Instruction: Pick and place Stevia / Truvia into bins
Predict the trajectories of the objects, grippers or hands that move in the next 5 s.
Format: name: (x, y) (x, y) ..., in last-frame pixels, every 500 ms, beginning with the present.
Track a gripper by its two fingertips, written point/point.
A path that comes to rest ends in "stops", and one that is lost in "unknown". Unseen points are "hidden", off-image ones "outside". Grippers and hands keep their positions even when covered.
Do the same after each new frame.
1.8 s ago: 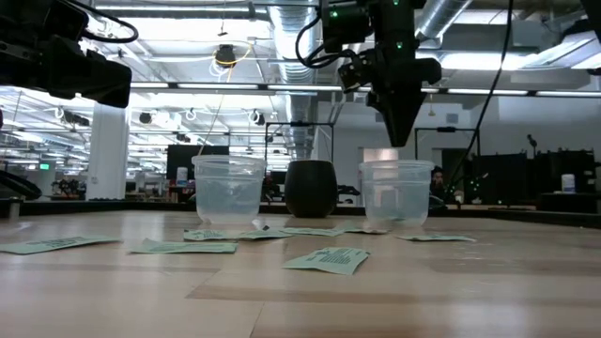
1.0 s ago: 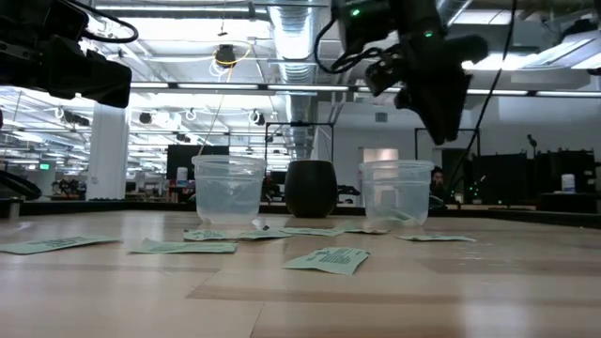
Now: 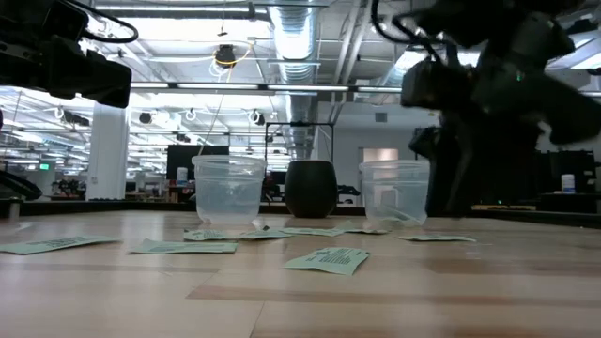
green sweetener packet: (436, 238) (428, 236) (421, 230) (416, 223) (404, 191) (393, 159) (385, 136) (392, 160) (394, 215) stops
robot's right gripper: (449, 217)/(431, 215) (449, 251)/(433, 245) (441, 246)/(431, 242) (430, 220)/(425, 218) (431, 181)/(430, 181) (409, 137)/(409, 138) (395, 134)/(395, 134) (401, 142)/(400, 142) (399, 140)/(397, 140) (425, 134)/(420, 134) (444, 113)/(436, 115)

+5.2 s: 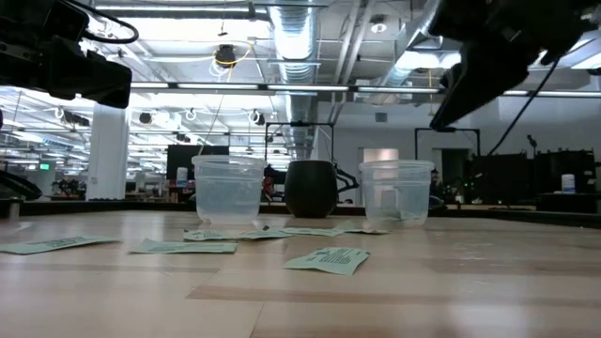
robot's left gripper: (128, 78)/(128, 78) (135, 83)/(135, 83) (132, 61)/(132, 61) (134, 54)/(134, 54) (134, 81)/(120, 69) (107, 100)/(74, 82) (99, 118)/(59, 105) (93, 162)/(39, 156) (68, 234)/outside (77, 226)/(10, 234) (106, 220)/(16, 232)
robot's right gripper: (437, 125)/(434, 128) (419, 125)/(420, 129) (419, 126)/(419, 128) (415, 122)/(416, 123) (413, 119)/(413, 120) (416, 120)/(416, 123) (416, 120)/(416, 123) (418, 122)/(418, 125) (424, 119)/(422, 123) (428, 117)/(426, 121) (429, 118)/(426, 121)

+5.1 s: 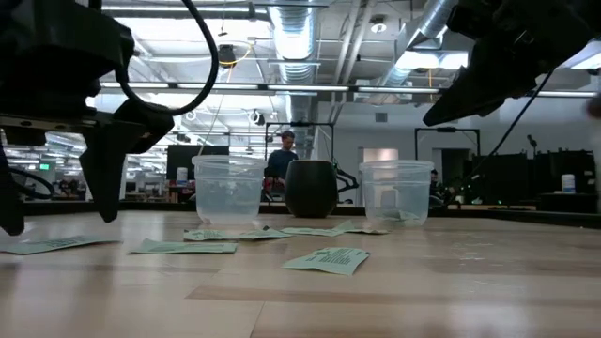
green sweetener packet: (54, 245) (54, 245) (55, 245) (55, 245) (57, 247) (60, 242) (65, 238) (112, 183) (178, 122) (233, 83) (232, 130)
robot's left gripper: (115, 220)/(29, 233) (112, 229)/(28, 242) (116, 226)/(33, 238) (110, 224)/(20, 233) (103, 248)/(4, 262) (95, 249)/(21, 260) (76, 248)/(47, 252) (111, 191)/(106, 191) (198, 86)/(196, 86) (231, 84)/(230, 84) (236, 103)/(235, 103)
robot's right gripper: (429, 119)/(427, 122) (433, 124)/(430, 126) (433, 124)/(430, 126) (433, 124)/(430, 126) (433, 126)/(431, 128) (434, 126)/(431, 128) (434, 126)/(431, 128) (434, 126)/(431, 128) (434, 126)/(431, 129) (419, 133)/(418, 134) (404, 142)/(405, 142)

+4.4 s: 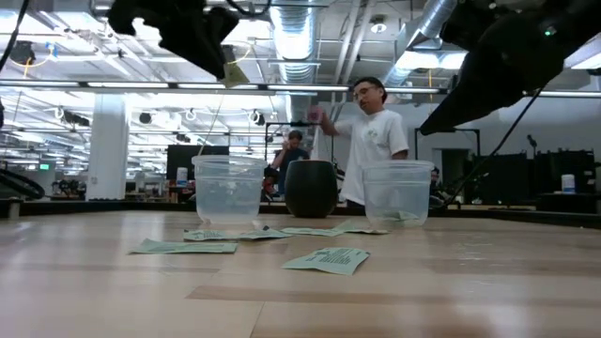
green sweetener packet: (233, 74) (232, 121) (232, 167) (231, 214) stops
robot's left gripper: (229, 78)/(228, 78) (236, 102)/(235, 102) (235, 104)/(235, 104) (237, 105)/(233, 106) (241, 97)/(235, 97) (246, 96)/(240, 89) (229, 107)/(222, 105) (227, 173)/(213, 177) (223, 185)/(209, 189) (225, 186)/(200, 193) (226, 185)/(201, 192)
robot's right gripper: (423, 131)/(422, 132) (406, 140)/(407, 140) (400, 146)/(402, 145) (404, 149)/(405, 149) (411, 154)/(411, 153) (438, 170)/(435, 166) (441, 162)/(439, 160) (442, 157)/(439, 156) stops

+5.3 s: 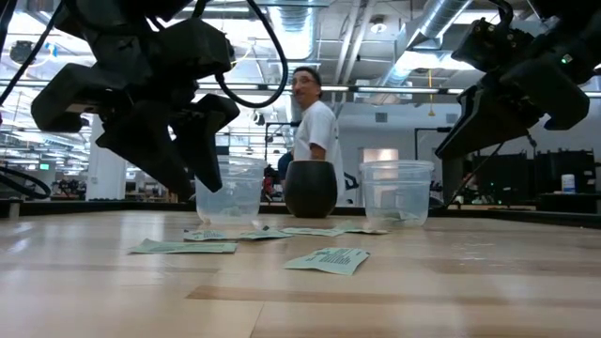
green sweetener packet: (210, 235) (210, 235) (210, 235) (210, 235) (210, 235) (208, 236) (194, 233) (203, 223) (229, 164) (239, 116) (237, 112)
robot's left gripper: (221, 189)/(196, 195) (219, 191)/(194, 198) (221, 191)/(193, 200) (219, 211)/(187, 220) (227, 228)/(192, 237) (217, 240)/(186, 246) (208, 243)/(190, 246) (207, 222)/(198, 224) (231, 169)/(224, 170) (241, 101)/(236, 101) (237, 114)/(234, 114)

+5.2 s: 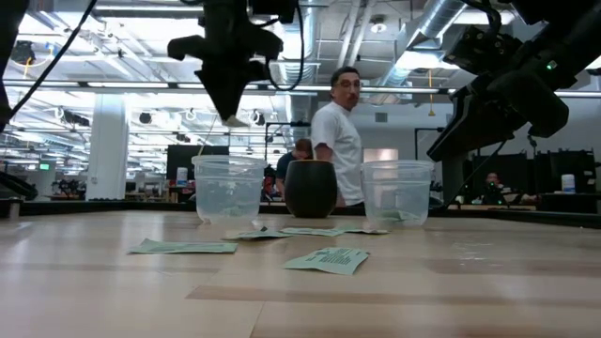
green sweetener packet: (234, 121) (232, 215) stops
robot's left gripper: (229, 123)/(226, 122) (229, 135)/(218, 134) (228, 109)/(215, 95) (233, 48)/(221, 29) (223, 115)/(210, 98) (217, 102)/(194, 81) (191, 195)/(165, 189) (183, 233)/(157, 233) (206, 195)/(176, 193) (205, 231)/(170, 231) (193, 240)/(160, 240)

